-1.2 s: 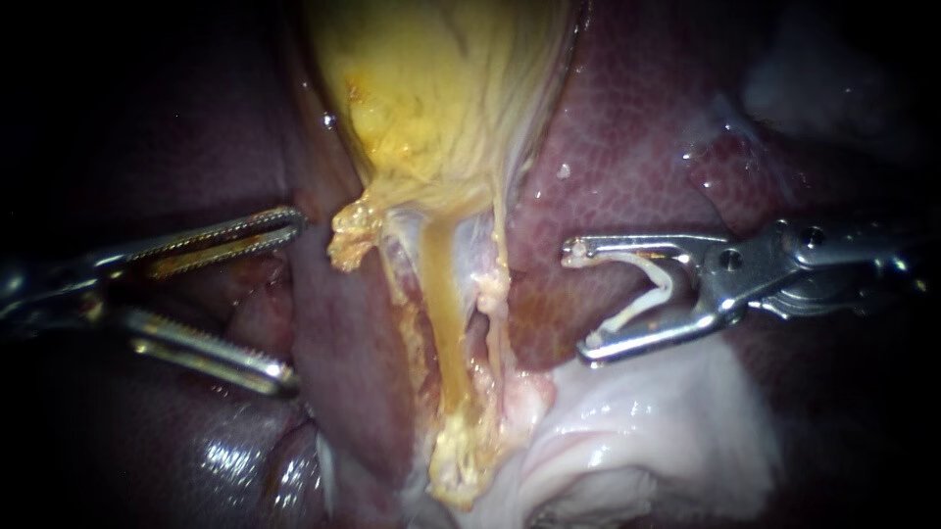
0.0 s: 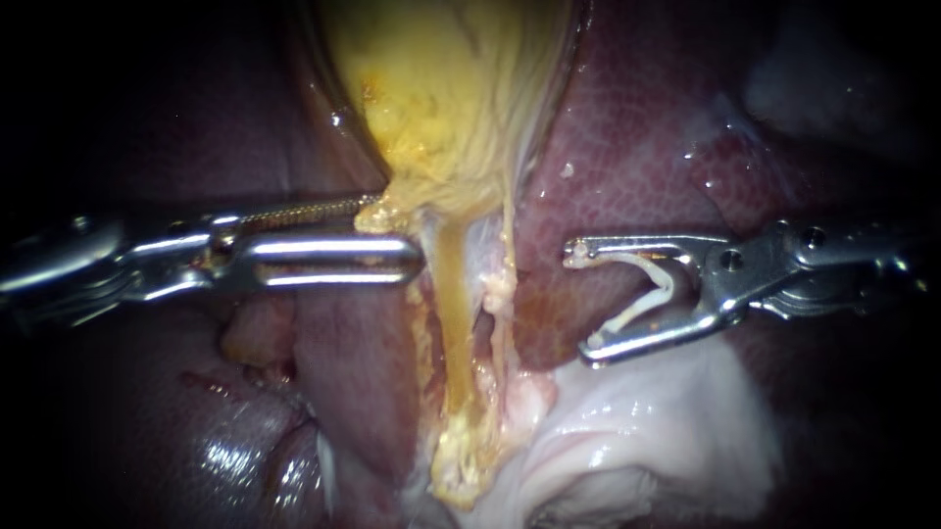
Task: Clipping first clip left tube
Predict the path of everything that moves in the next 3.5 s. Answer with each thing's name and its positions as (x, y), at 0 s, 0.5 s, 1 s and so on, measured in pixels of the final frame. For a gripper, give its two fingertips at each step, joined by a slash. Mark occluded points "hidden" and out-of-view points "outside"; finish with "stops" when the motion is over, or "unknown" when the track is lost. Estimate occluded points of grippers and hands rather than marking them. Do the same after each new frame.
white surgical clip: (637, 295) (612, 311) (550, 351) (498, 364) (468, 382) (453, 409) (428, 425) (423, 426)
yellow gallbladder with duct: (448, 132) (439, 127) (418, 122) (416, 124) (416, 125) (425, 126) (433, 129) (434, 129)
left gripper: (385, 201)/(419, 260) (382, 218)/(388, 225) (334, 200)/(340, 209) (326, 208)/(332, 217) (330, 209)/(336, 217) (350, 202)/(356, 211) (372, 199)/(378, 211) (373, 201)/(379, 213)
right gripper: (568, 251)/(584, 354) (545, 269)/(562, 369) (490, 309)/(503, 404) (442, 326)/(452, 414) (420, 344)/(425, 429) (403, 378)/(413, 460) (375, 402)/(393, 467) (376, 431)/(384, 444)

